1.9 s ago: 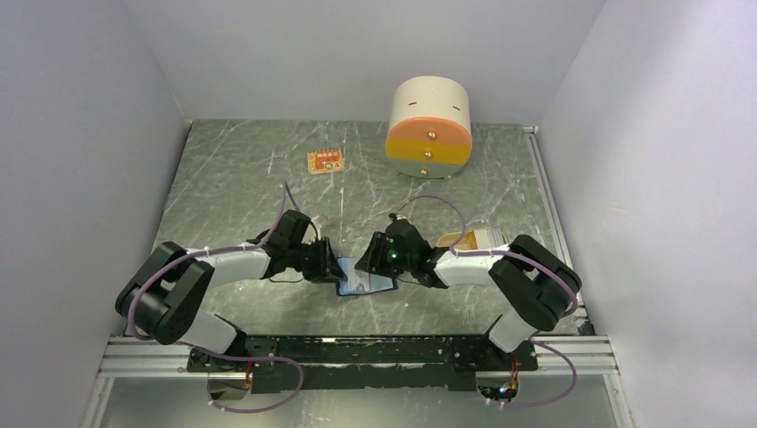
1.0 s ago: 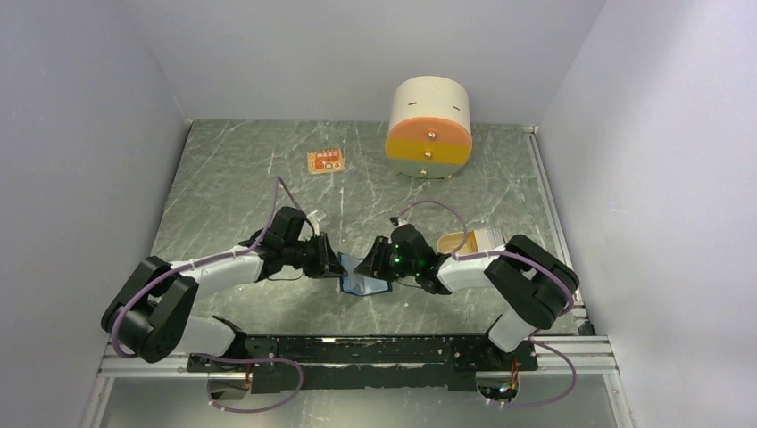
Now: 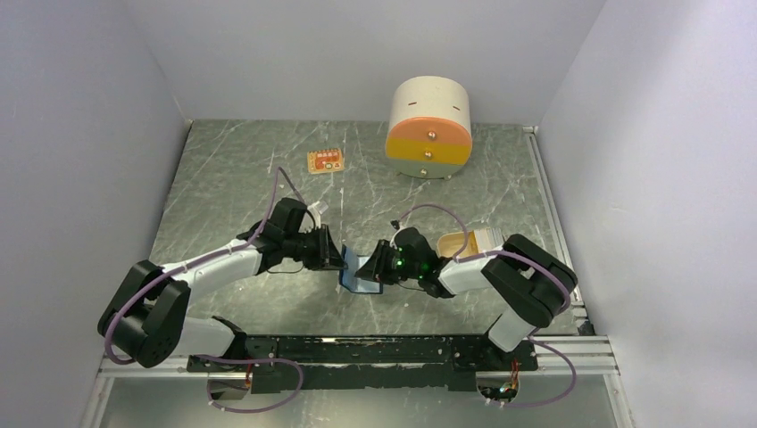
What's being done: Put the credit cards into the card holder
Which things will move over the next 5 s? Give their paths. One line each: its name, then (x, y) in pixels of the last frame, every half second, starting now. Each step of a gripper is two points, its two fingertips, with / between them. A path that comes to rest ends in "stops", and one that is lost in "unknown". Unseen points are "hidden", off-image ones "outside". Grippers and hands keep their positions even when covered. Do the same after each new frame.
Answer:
robot's right gripper: (356, 274)/(361, 276) (360, 273)/(364, 274) (356, 271)/(361, 272) (354, 270)/(360, 271) (353, 270)/(359, 271) (356, 265)/(368, 268) (342, 264)/(359, 267) (341, 260)/(356, 264) (367, 255)/(383, 258) (414, 241)/(437, 244) (437, 234)/(463, 238)

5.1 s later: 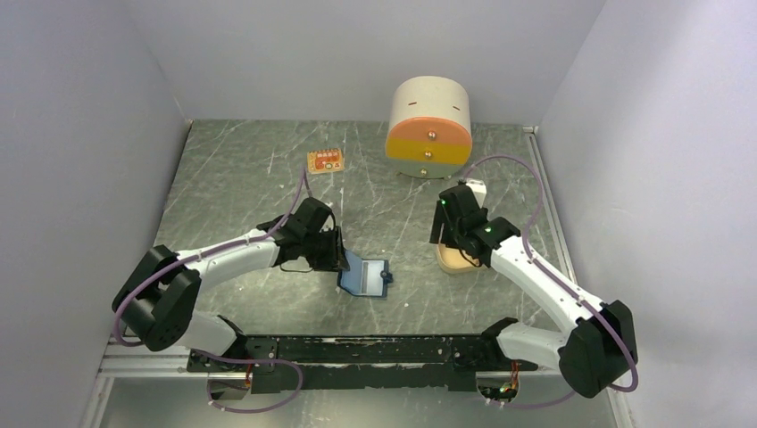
robot's right gripper: (437, 234)/(463, 239) (450, 238)/(478, 242) (456, 247)/(483, 250) (462, 239)/(489, 241) (469, 240)/(495, 240) (473, 240)/(495, 239) (474, 239)/(492, 238) (476, 237)/(490, 236) (477, 236)/(486, 235) (477, 233)/(484, 233) (477, 231)/(480, 231)

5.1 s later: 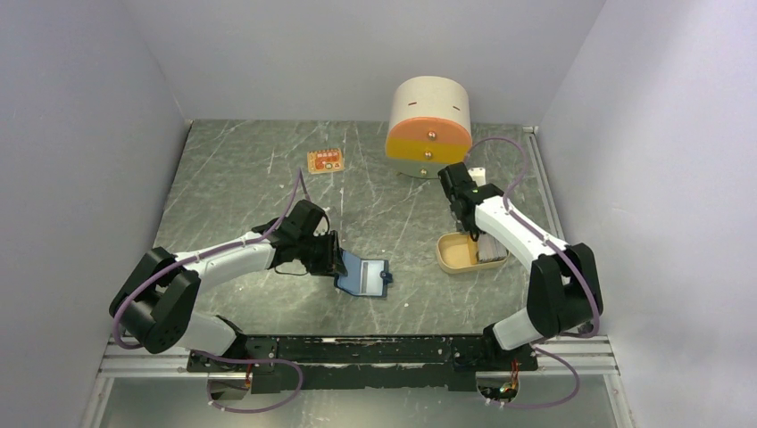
orange credit card: (473, 249) (472, 249) (454, 246) (400, 245) (379, 261) (370, 268) (370, 271) stops
robot's right gripper: (477, 231)/(480, 231) (473, 231)/(473, 231) (449, 217)/(449, 217) (394, 241)/(394, 241) (371, 253)/(371, 253) (373, 259)/(373, 259) (373, 262)/(373, 262) (373, 265)/(373, 265) (368, 267)/(368, 267) (366, 257)/(376, 260) (368, 267)/(376, 269)

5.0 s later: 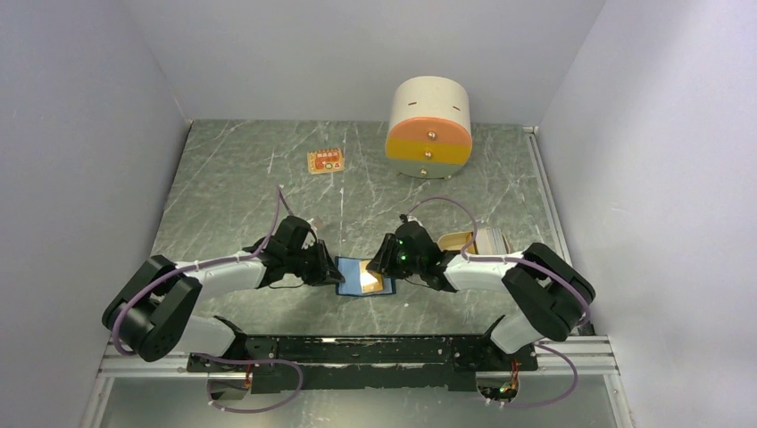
orange credit card: (371, 277) (371, 277) (370, 277) (368, 276) (367, 276) (366, 277) (365, 278) (363, 278) (364, 278) (359, 278) (354, 281)
robot's right gripper: (368, 267)/(376, 269) (365, 268)/(375, 270) (373, 270)/(376, 271) (370, 269)/(371, 269) (369, 269)/(370, 270) (369, 271)/(370, 271) (368, 272)/(368, 272) (360, 268)/(369, 271) (366, 269)/(375, 272) (357, 271)/(365, 274) (354, 276)/(360, 278)

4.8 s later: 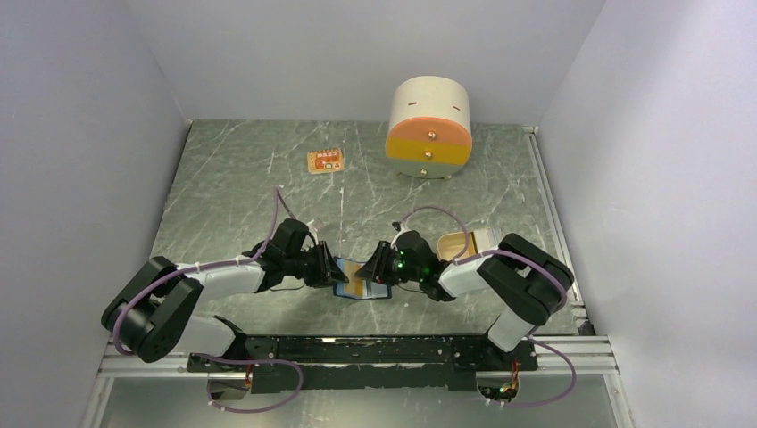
robot's left gripper: (344, 281)/(347, 279) (345, 283)/(349, 281) (345, 285)/(350, 283) (345, 285)/(350, 283) (344, 281)/(349, 278) (344, 278)/(348, 276) (345, 277)/(349, 275) (348, 274)/(349, 273) (351, 273)/(351, 273) stops
robot's right gripper: (356, 274)/(362, 276) (352, 277)/(358, 279) (349, 277)/(355, 280) (349, 278)/(354, 281) (360, 275)/(366, 277) (364, 277)/(369, 278) (362, 275)/(367, 277) (362, 275)/(367, 276) (360, 274)/(365, 276) (364, 272)/(371, 273) (373, 262)/(384, 263)

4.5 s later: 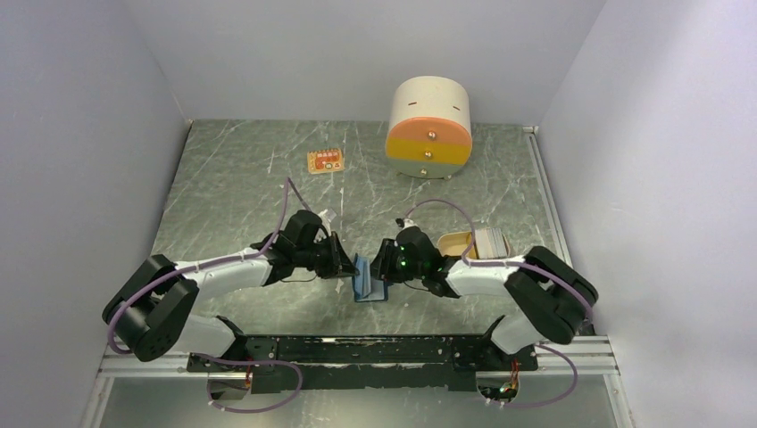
robot's right gripper: (365, 272)/(373, 273) (373, 262)/(384, 263) (368, 267)/(377, 268) (365, 266)/(374, 266) (358, 270)/(367, 269) (373, 242)/(391, 241) (451, 231)/(476, 233) (468, 238)/(493, 237) (472, 244)/(495, 241) (476, 239)/(494, 237) (478, 236)/(490, 235)

